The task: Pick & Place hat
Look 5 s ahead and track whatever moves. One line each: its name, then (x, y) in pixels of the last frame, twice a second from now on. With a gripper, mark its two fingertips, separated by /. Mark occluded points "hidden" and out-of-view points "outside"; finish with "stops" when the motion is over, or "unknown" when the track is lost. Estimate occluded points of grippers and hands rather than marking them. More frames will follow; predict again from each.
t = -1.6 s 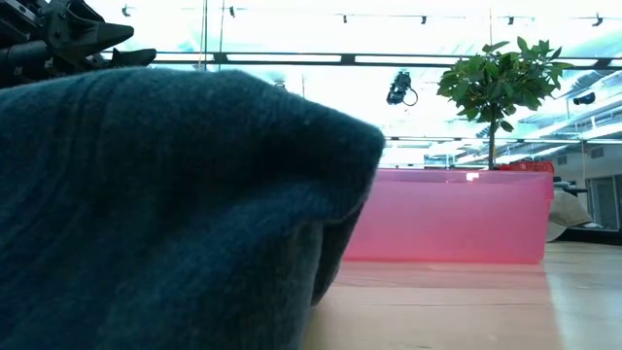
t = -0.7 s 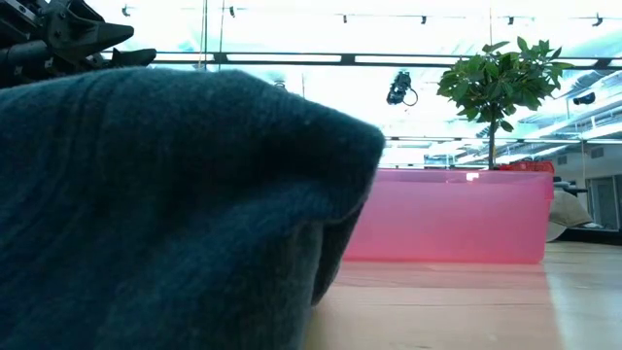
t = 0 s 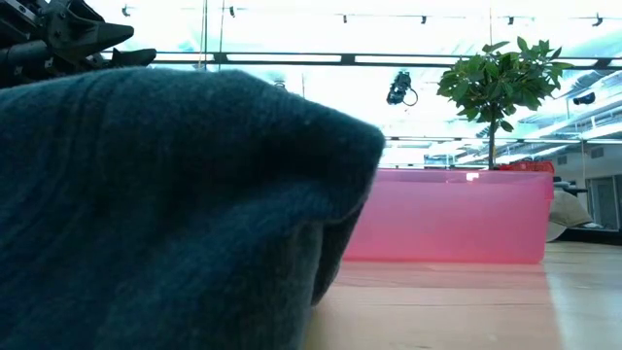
beige baseball cap: (542, 213) (542, 213) (542, 213) (542, 213) (542, 213) (542, 213) (542, 213) (543, 213) (539, 205) (527, 184) (492, 128)
robot's right gripper: outside outside (594, 78)/(594, 78) (581, 142)/(581, 142) (544, 163)/(545, 163) (496, 172)/(507, 178) (495, 195)/(522, 201) (497, 215)/(516, 216) (512, 215)/(513, 215) (495, 173)/(495, 173) (479, 110)/(479, 110)

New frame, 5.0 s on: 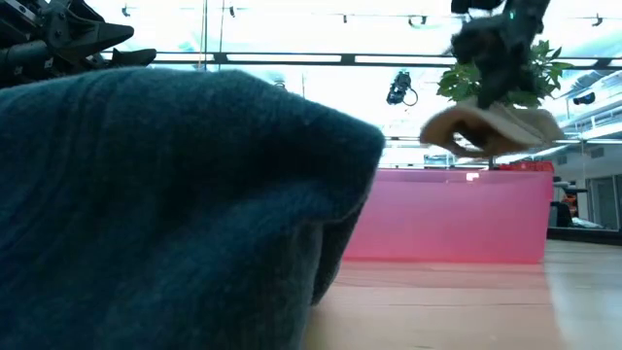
beige baseball cap: (492, 128) (444, 122) (418, 137) (423, 182) (424, 224) (430, 227) (437, 230) stops
pink translucent plastic bin: (431, 216) (431, 216) (432, 216) (433, 216) (436, 216) (446, 216) (455, 217) stops
robot's right gripper: (479, 110)/(479, 110) (439, 77)/(439, 77) (419, 112)/(419, 112) (424, 157)/(424, 157) (424, 189)/(424, 189) (439, 185)/(434, 190) (386, 105)/(381, 129) (323, 106)/(335, 122) (323, 137)/(334, 149) (316, 179)/(326, 186) (314, 211)/(325, 216)

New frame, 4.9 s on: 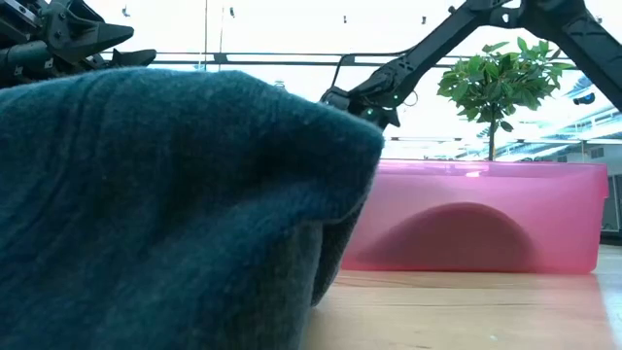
beige baseball cap: (439, 231) (439, 231) (439, 231) (439, 231) (439, 231) (439, 231) (440, 232) (441, 232) (452, 239) (457, 239) (459, 239)
beige baseball cap: hidden hidden hidden (364, 139) (387, 101) (412, 112) (427, 134) (432, 165) (442, 200) (449, 199) (452, 200)
pink translucent plastic bin: (459, 217) (459, 217) (459, 217) (459, 217) (459, 217) (459, 217) (459, 216) (460, 216) (465, 216) (470, 217) (474, 217)
robot's right gripper: (312, 206)/(323, 212) (323, 214)/(324, 214) (328, 162)/(328, 162) (372, 111)/(372, 111) (409, 71)/(409, 71) (430, 69)/(430, 69) (463, 104)/(463, 104) (451, 137)/(451, 137) (475, 180)/(474, 180) (488, 103)/(454, 114) (366, 113)/(366, 114)

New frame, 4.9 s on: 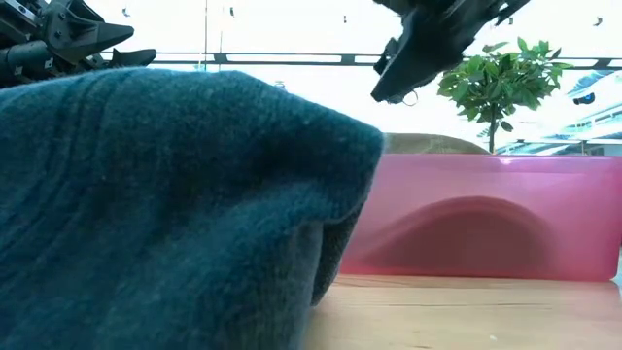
beige baseball cap: (457, 239) (476, 239) (473, 238) stops
beige baseball cap: (449, 199) (472, 208) (464, 204) stops
pink translucent plastic bin: (470, 217) (497, 217) stops
robot's left gripper: (158, 51)/(138, 31) (158, 51)/(138, 31) (158, 51)/(138, 31) (158, 51)/(138, 31) (158, 51)/(138, 31) (158, 51)/(138, 31) (158, 52)/(138, 31) (160, 52)/(142, 32) (168, 40)/(156, 12) outside (183, 26)/(189, 15)
robot's right gripper: (375, 98)/(374, 99) (387, 233)/(387, 233) (373, 143)/(373, 143) (435, 137)/(435, 137) (472, 201)/(472, 201) (450, 173)/(450, 173) (391, 55)/(391, 55) outside outside outside outside

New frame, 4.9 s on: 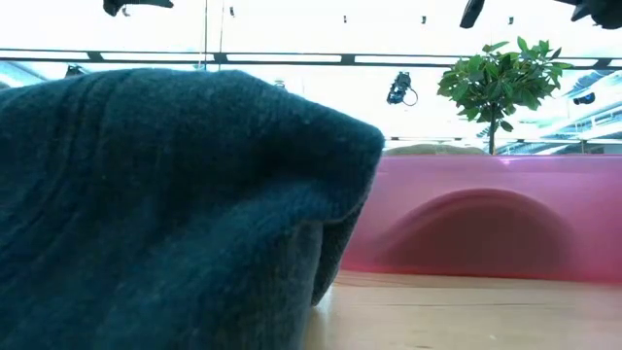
beige baseball cap: hidden hidden hidden hidden hidden hidden (224, 91) (244, 41) (274, 44) (304, 48) (299, 49)
robot's left gripper: (179, 11)/outside (197, 90)/(204, 83) (198, 147)/(205, 140) (178, 200)/(183, 196) (160, 200)/(160, 199) (176, 158)/(176, 158) (220, 73)/(220, 72) (243, 31)/(243, 30) (267, 52)/(267, 52) (295, 35)/(295, 36) (289, 40)/(289, 40)
robot's right gripper: outside outside outside outside outside outside outside outside/(408, 17) (380, 12)/(381, 49) (342, 6)/(345, 42) (313, 25)/(314, 32)

